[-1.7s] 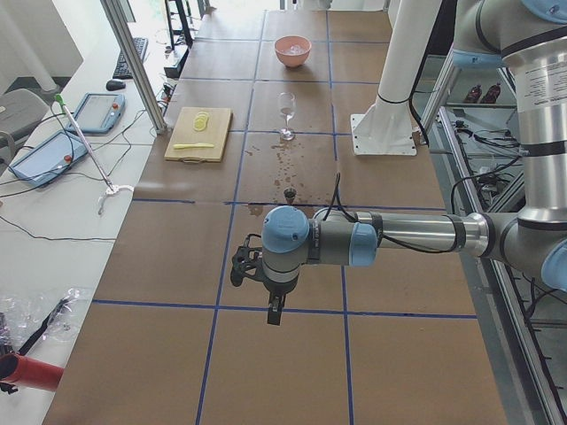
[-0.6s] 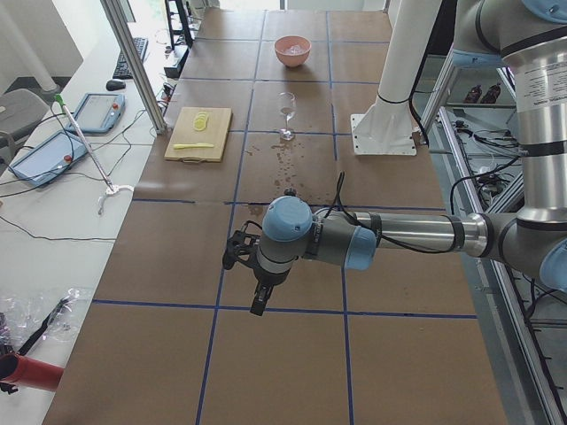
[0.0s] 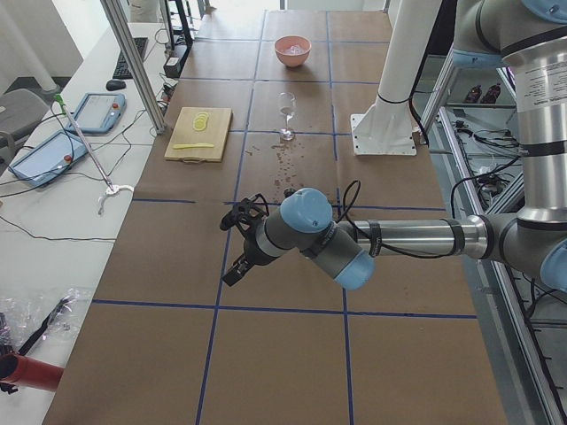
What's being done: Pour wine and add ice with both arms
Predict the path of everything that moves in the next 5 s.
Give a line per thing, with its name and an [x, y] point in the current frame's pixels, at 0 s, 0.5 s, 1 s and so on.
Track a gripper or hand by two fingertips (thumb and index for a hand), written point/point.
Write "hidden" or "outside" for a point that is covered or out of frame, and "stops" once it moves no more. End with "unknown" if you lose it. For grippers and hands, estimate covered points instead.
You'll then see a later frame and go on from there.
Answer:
hand on the left: outside outside outside [35, 57]/[30, 62] [60, 43]/[58, 49] [98, 22]/[100, 29] [93, 35]/[93, 41] [88, 44]/[85, 50] [83, 45]/[79, 52] [64, 59]/[60, 67] [48, 73]/[45, 80]
robot's left gripper: [228, 281]/[250, 257] [225, 246]/[248, 225] [231, 203]/[249, 183] [250, 189]/[262, 170] [269, 191]/[278, 173] [280, 200]/[286, 182] [283, 202]/[289, 184] [284, 206]/[289, 188] [285, 212]/[289, 194] [285, 212]/[288, 198] [285, 209]/[287, 201]

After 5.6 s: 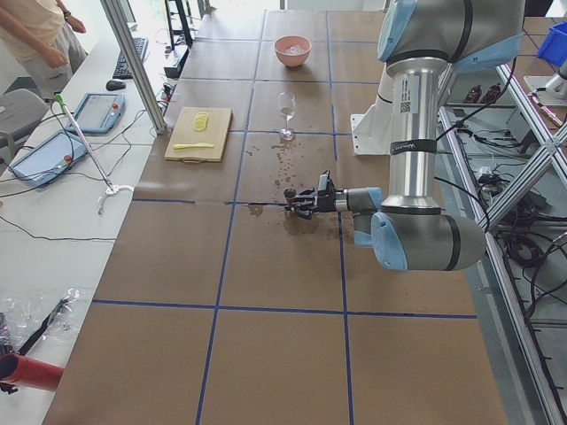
steel jigger: [290, 201] [289, 199] [288, 193] [284, 181] [280, 159] [276, 131] [275, 118] [276, 112] [278, 107] [279, 103] [278, 100]
hand on the left: [66, 59]/[62, 66] [38, 55]/[36, 63] [29, 52]/[27, 60] [56, 52]/[54, 60] [69, 63]/[70, 69] [74, 80]/[80, 83] [68, 81]/[71, 86] [66, 85]/[68, 90] [63, 89]/[66, 94] [63, 91]/[66, 96] [67, 89]/[68, 94]
hand on the right: [79, 29]/[85, 32] [80, 30]/[86, 34] [78, 33]/[84, 37] [71, 38]/[77, 42] [70, 50]/[75, 53] [71, 65]/[76, 68] [60, 67]/[65, 69] [60, 74]/[65, 75] [60, 80]/[65, 81] [61, 84]/[66, 85] [63, 84]/[68, 87]
robot's left gripper: [285, 208]/[287, 201] [285, 205]/[286, 201] [285, 199]/[286, 194] [279, 188]/[281, 184] [275, 162]/[277, 159] [271, 134]/[272, 132] [270, 119]/[272, 118] [272, 111]/[274, 111] [275, 107]/[276, 107] [274, 104]/[275, 106] [274, 101]/[275, 104]

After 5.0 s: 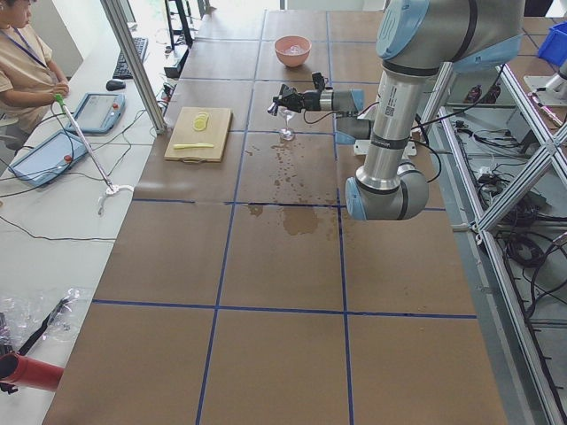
steel jigger: [278, 100] [277, 98] [278, 96] [279, 94] [281, 91] [285, 86] [287, 99] [291, 124] [299, 144] [312, 158] [325, 172]
hand on the left: [67, 89]/[68, 94] [70, 85]/[71, 90] [69, 84]/[71, 88] [68, 83]/[70, 87] [71, 81]/[74, 85] [81, 77]/[86, 82] [105, 78]/[112, 83] [118, 79]/[125, 85] stops
hand on the right: [63, 84]/[68, 87] outside outside outside outside outside outside outside [82, 44]/[79, 40] [96, 45]/[97, 41] [110, 45]/[114, 41]
robot's left gripper: [274, 101]/[275, 104] [273, 99]/[274, 102] [274, 97]/[275, 101] [276, 95]/[277, 99] [278, 91]/[279, 95] [282, 84]/[283, 87] [282, 100]/[283, 103] [284, 123]/[285, 125] [293, 154]/[294, 155] [298, 172]/[300, 172] [320, 178]/[323, 175]

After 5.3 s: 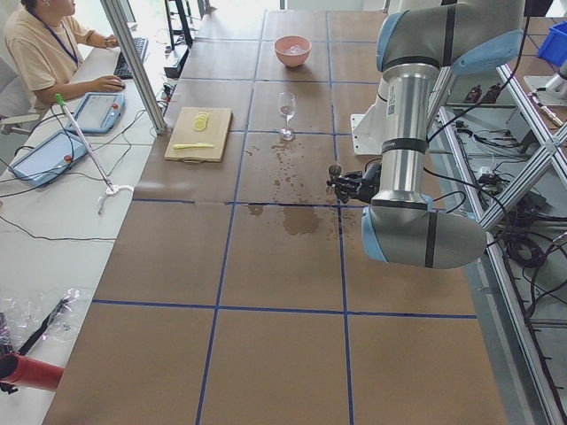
steel jigger: [333, 180] [327, 172] [320, 164] [318, 156] [330, 148] [359, 129] [338, 127] [315, 125] [289, 121] [245, 107] [230, 119]
hand on the right: [118, 45]/[124, 42] [124, 45]/[131, 43] [130, 45]/[137, 44] [135, 45]/[143, 44] [134, 45]/[142, 44] [132, 46]/[138, 44] stops
robot's left gripper: [327, 182]/[330, 178] [325, 185]/[328, 181] [316, 172]/[318, 168] [309, 160]/[311, 158] [322, 151]/[324, 150] [354, 131]/[357, 130] [343, 129]/[346, 128] [314, 127]/[317, 126] [275, 124]/[276, 124] [238, 100]/[240, 102] [213, 122]/[218, 124]

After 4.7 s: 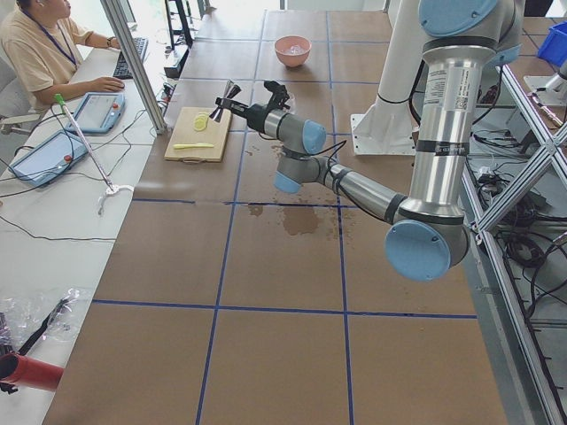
steel jigger: [224, 101] [236, 136] [247, 171] [257, 191] [265, 196] [270, 199] [274, 202] [278, 201] [282, 201] stops
robot's left gripper: [220, 100]/[224, 102] [218, 149]/[223, 148] [246, 186]/[250, 182] [252, 192]/[256, 188] [263, 199]/[266, 195] [268, 206]/[271, 201] [271, 206]/[273, 202] [275, 205]/[278, 201] [279, 205]/[281, 201] [278, 208]/[285, 197] [275, 199]/[287, 181]

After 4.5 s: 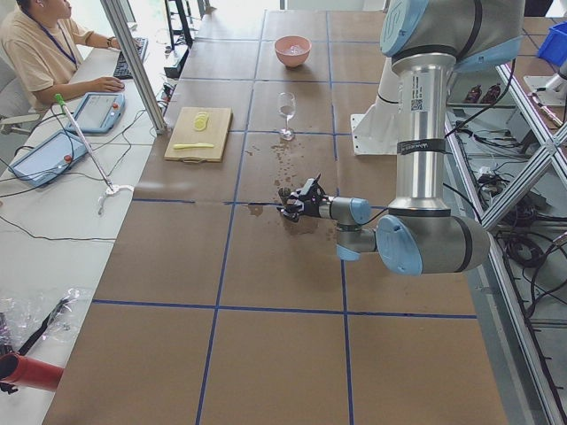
hand on the right: [129, 46]/[135, 43] [129, 46]/[135, 43] [129, 46]/[135, 44] [125, 50]/[131, 47] [121, 53]/[128, 51] [118, 57]/[126, 55] [115, 62]/[125, 60] stops
robot's left gripper: [278, 207]/[284, 198] [276, 201]/[287, 183] [272, 188]/[284, 172] [255, 186]/[269, 172] [218, 213]/[236, 197] [199, 263]/[212, 238] [213, 297]/[223, 268] [234, 306]/[239, 276] [238, 303]/[243, 273] stops
robot's right gripper: outside outside outside outside outside outside outside outside [296, 23]/[294, 16] [294, 46]/[293, 38] [293, 52]/[292, 45]

